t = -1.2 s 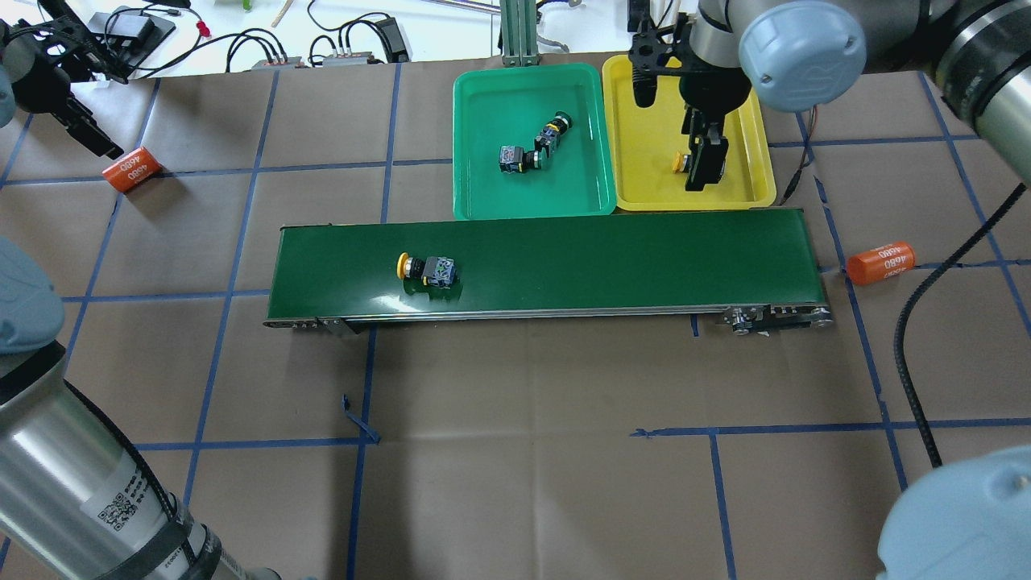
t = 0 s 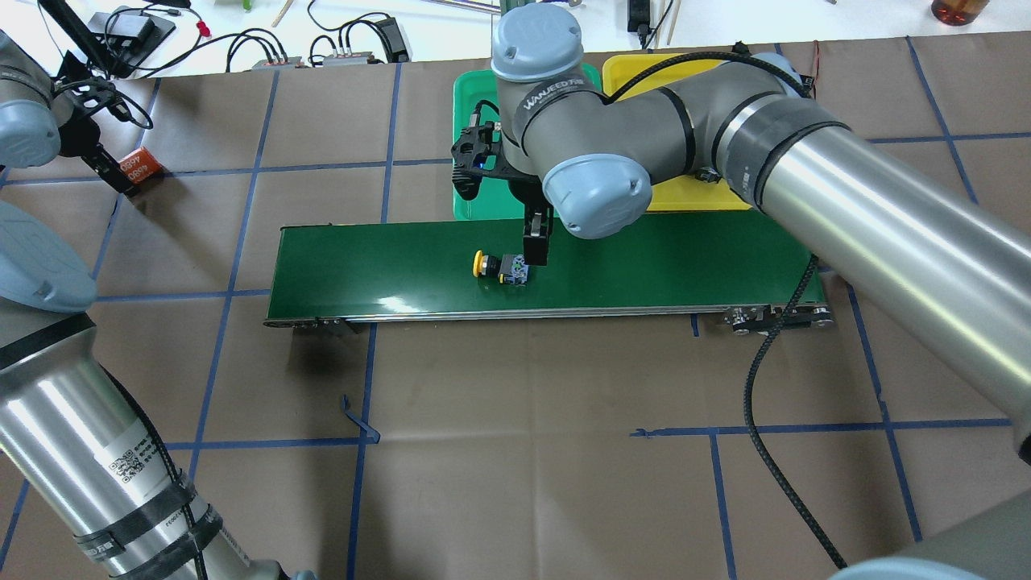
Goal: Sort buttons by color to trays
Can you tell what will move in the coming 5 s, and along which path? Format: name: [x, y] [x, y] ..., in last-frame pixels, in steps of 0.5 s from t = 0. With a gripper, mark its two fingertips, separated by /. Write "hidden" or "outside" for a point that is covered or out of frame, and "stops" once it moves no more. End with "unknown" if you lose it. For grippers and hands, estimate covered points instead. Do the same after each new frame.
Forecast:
yellow-capped push button: [501, 267] [534, 264] [566, 261] [604, 243] [659, 201] [678, 133] [674, 124] [667, 132] [660, 141] stops
orange cylinder marked 4680: [135, 171] [167, 164] [199, 157] [275, 182] [330, 219] [365, 246] [395, 255] [425, 260] [454, 264] [486, 265] [519, 264]
robot's left gripper: [113, 171]/[132, 193] [123, 165]/[136, 182] [180, 158]/[190, 177] [258, 181]/[262, 204] [319, 217]/[317, 242] [353, 240]/[349, 266] [365, 244]/[360, 284] [348, 228]/[354, 274] [304, 213]/[341, 249] [244, 191]/[315, 204] [227, 182]/[309, 175]
robot's right gripper: [540, 260]/[547, 206] [538, 288]/[542, 234] [567, 282]/[570, 243] [611, 259]/[612, 235] [664, 219]/[664, 194] [688, 142]/[685, 117] [675, 117]/[673, 93] [681, 120]/[683, 69] [689, 156]/[719, 107] [691, 179]/[754, 148] [672, 204]/[744, 191]

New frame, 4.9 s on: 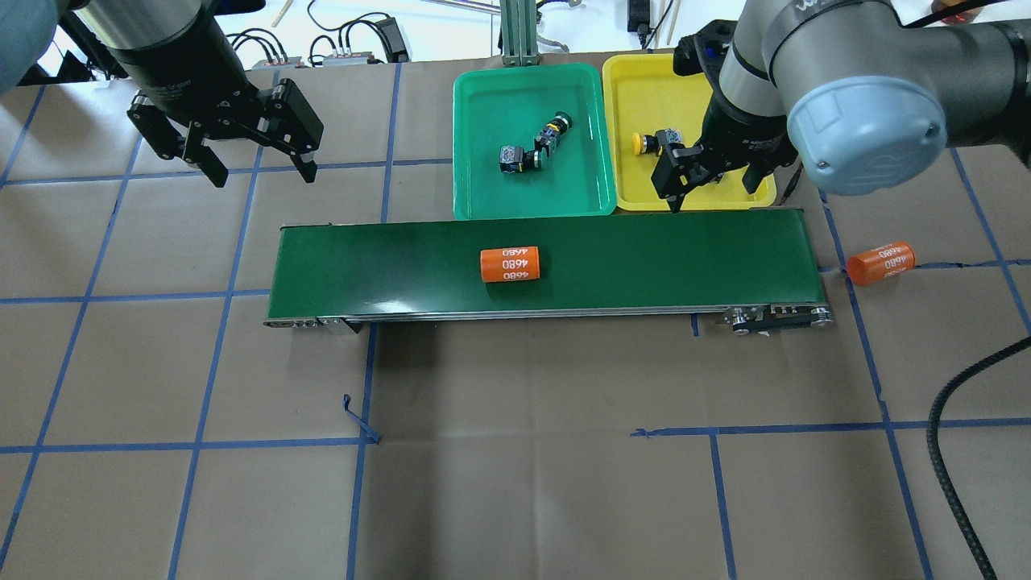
orange cylinder marked 4680: [509, 264] [543, 263] [576, 261] [610, 261] [643, 260] [676, 259] [710, 257] [743, 256] [777, 256] [816, 259] [855, 280]
robot's left gripper: [229, 184]/[310, 180] [224, 178]/[307, 169] stops
robot's right gripper: [677, 203]/[746, 185] [685, 175]/[766, 170] [729, 172]/[821, 177] [725, 184]/[817, 195] [717, 170]/[807, 183] [709, 163]/[797, 174] [709, 160]/[797, 169] stops

